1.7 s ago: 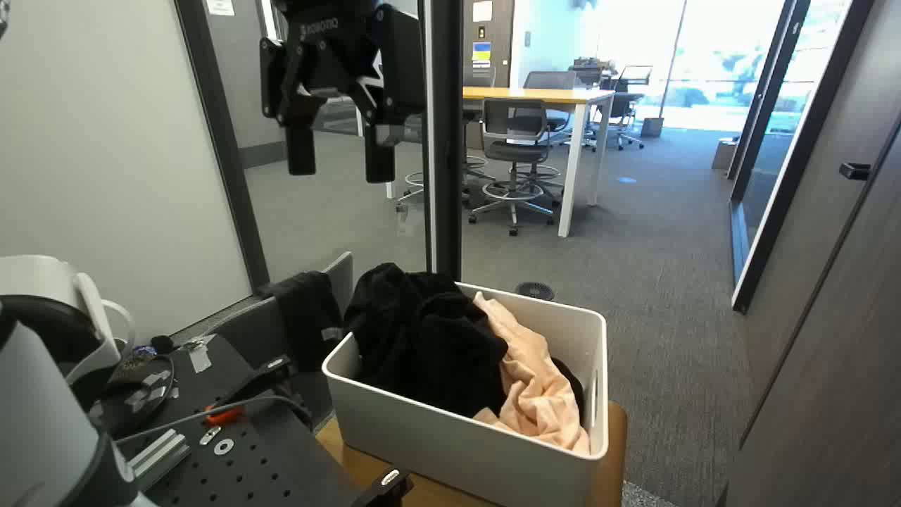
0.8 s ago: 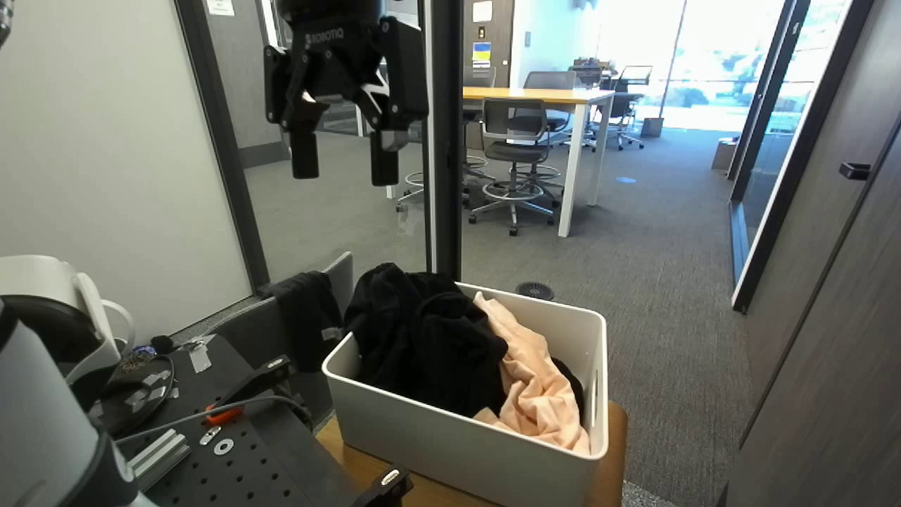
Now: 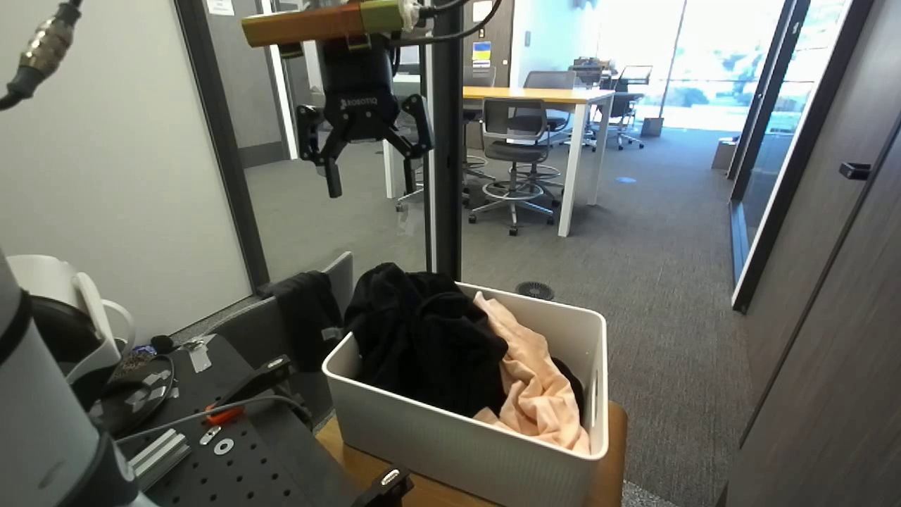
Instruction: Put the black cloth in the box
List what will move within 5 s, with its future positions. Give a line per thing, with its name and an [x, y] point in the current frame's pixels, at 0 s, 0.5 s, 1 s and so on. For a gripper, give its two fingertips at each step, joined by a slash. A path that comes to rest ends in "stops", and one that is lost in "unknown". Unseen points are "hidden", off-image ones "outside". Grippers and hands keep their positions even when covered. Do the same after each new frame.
gripper: [411, 191]/[341, 197] [389, 212]/[329, 220] [341, 227]/[290, 235] [299, 242]/[253, 250] [270, 255]/[227, 264] [268, 271]/[229, 284] [295, 285]/[262, 301] [309, 290]/[278, 306] [311, 290]/[279, 306] [308, 294]/[285, 307] [302, 300]/[294, 304]

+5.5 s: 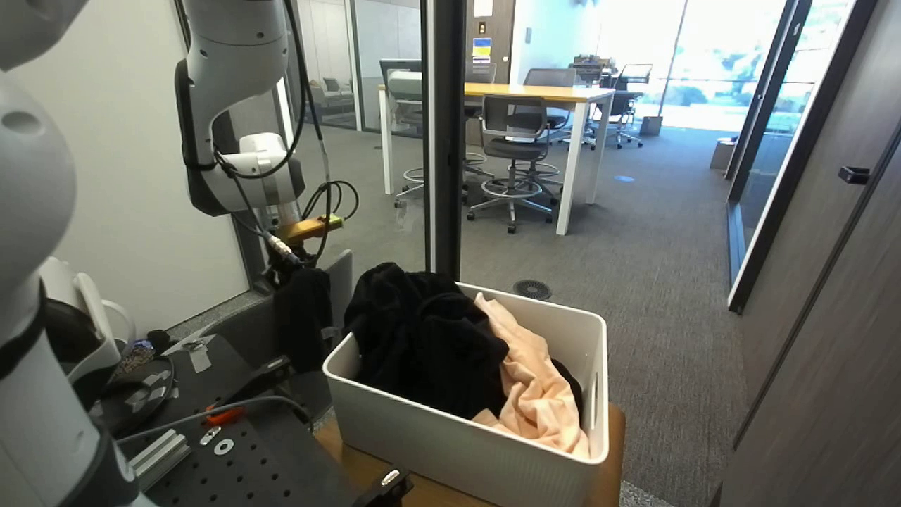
black cloth: [301, 315] [331, 293] [360, 270] [423, 252] [510, 237] [543, 293] [543, 330] [530, 357] [525, 376] [527, 388] [535, 397]
gripper: [302, 301]/[296, 305] [312, 285]/[306, 287] [362, 250]/[354, 253] [437, 214]/[428, 216] [523, 190]/[511, 192] [586, 247]/[570, 247] [575, 291]/[561, 289] [556, 328]/[544, 325] [541, 359]/[530, 355] [557, 380]/[546, 375] [575, 386]/[537, 368]

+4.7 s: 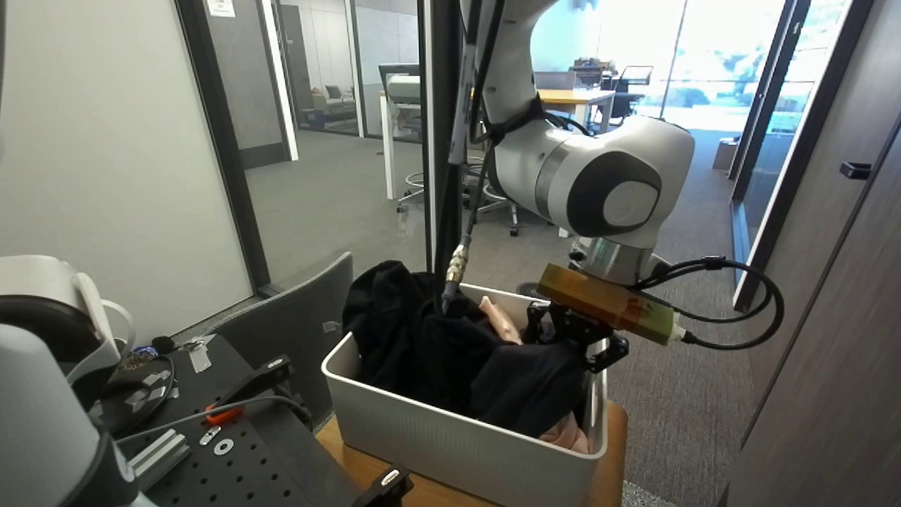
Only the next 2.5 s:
black cloth: [528, 394] [541, 399] stops
gripper: [565, 386]/[545, 377] [582, 374]/[529, 350] [570, 321]/[504, 299] [540, 256]/[466, 244] [514, 184]/[434, 180] [494, 140]/[411, 138]

